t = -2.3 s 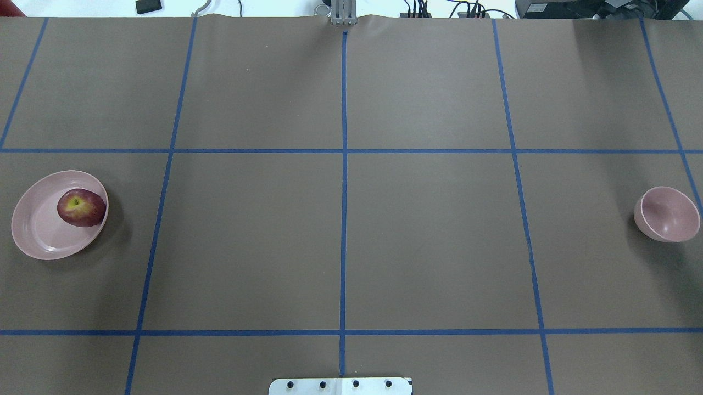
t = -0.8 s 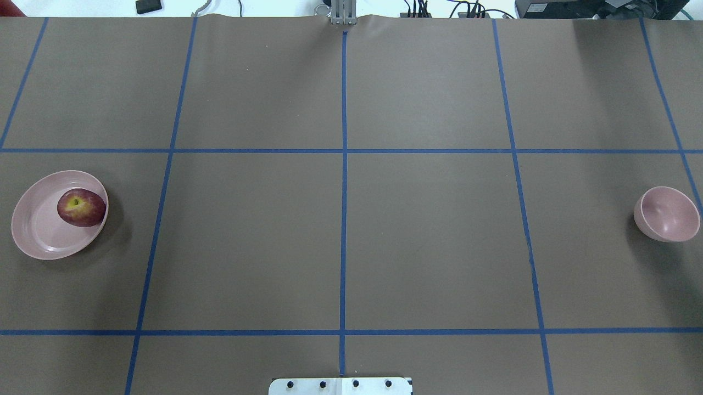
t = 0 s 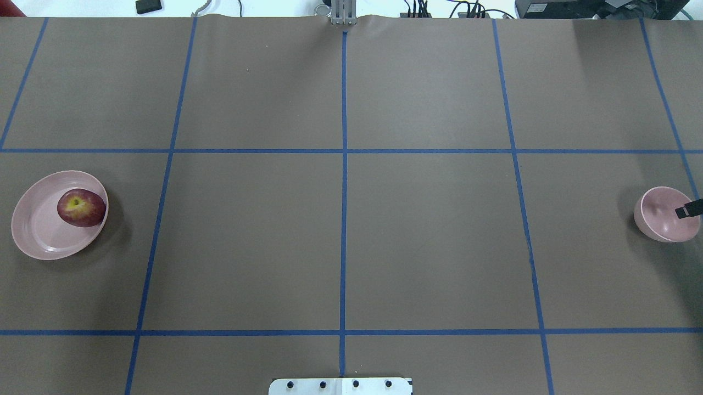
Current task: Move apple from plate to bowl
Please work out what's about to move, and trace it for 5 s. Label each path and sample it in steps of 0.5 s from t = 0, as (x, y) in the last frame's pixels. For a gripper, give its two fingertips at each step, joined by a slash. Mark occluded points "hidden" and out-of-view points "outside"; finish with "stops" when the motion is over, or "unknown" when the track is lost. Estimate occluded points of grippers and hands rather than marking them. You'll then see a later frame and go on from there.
small pink bowl: (667, 214) (667, 214) (635, 192) (531, 132) (431, 160) (346, 185) (343, 190) (341, 194) stops
robot's left gripper: outside outside outside outside outside outside outside outside outside outside outside/(34, 162)
robot's right gripper: (685, 213)/outside (685, 218)/(693, 217) (661, 191)/(663, 191) (548, 138)/(550, 138) (416, 159)/(418, 159) (371, 195)/(373, 195) (358, 198)/(376, 201) (405, 125)/(446, 134) (597, 84)/(638, 81) outside outside

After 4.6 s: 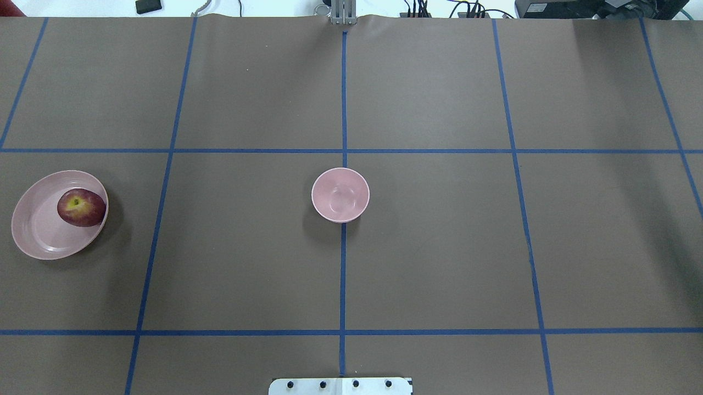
red apple: (81, 207) (81, 207) (81, 207) (81, 207) (81, 207) (81, 208) (107, 202) (149, 190) (191, 179) (281, 176) (325, 184)
robot's left gripper: outside (6, 164)/(48, 168) (50, 195)/(91, 202) (57, 205)/(98, 212) (63, 203)/(103, 210) (70, 202)/(107, 208) (71, 200)/(105, 206) (86, 181)/(122, 186) (172, 173)/(209, 172) (267, 175)/(304, 171) (320, 179)/(356, 173)

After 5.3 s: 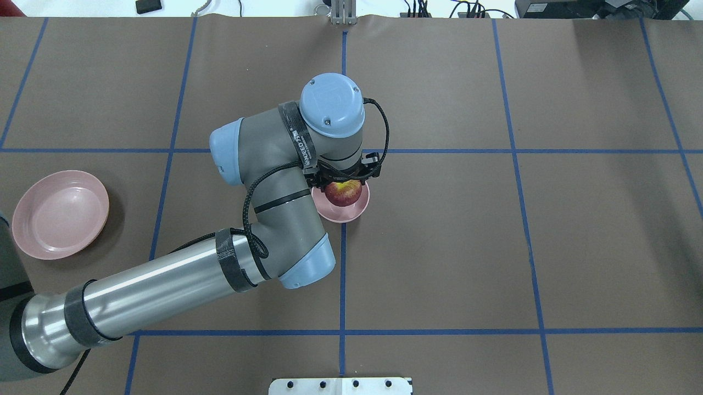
robot's left gripper: (326, 186)/(362, 181) (323, 193)/(357, 188) (322, 194)/(358, 190) (319, 190)/(360, 186) (252, 180)/(294, 185) (106, 144)/(146, 157) outside outside outside stops

